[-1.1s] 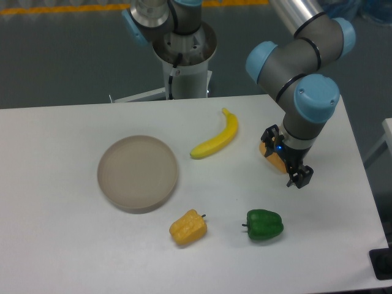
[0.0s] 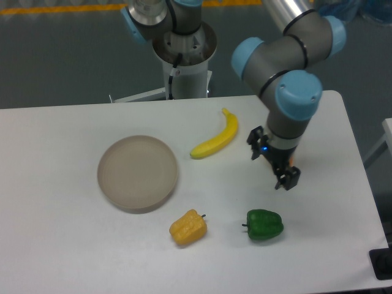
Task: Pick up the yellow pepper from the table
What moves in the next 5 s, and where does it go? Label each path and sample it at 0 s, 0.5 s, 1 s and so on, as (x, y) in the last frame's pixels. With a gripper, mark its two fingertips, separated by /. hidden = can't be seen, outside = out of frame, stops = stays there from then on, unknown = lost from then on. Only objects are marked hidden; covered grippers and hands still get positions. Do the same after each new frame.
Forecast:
yellow bell pepper: (188, 228) (188, 228) (188, 228) (188, 228) (188, 228) (188, 227) (192, 223) (206, 212) (239, 186) (262, 170) (268, 168)
gripper: (279, 184)/(257, 158) (244, 212)/(220, 186) (221, 232)/(195, 208) (209, 238)/(185, 214) (207, 236)/(184, 213) (207, 235)/(184, 212) (197, 228)/(192, 223) (210, 209)/(207, 206) (247, 190)/(246, 189) (270, 168)/(269, 166) (278, 165)/(278, 165)

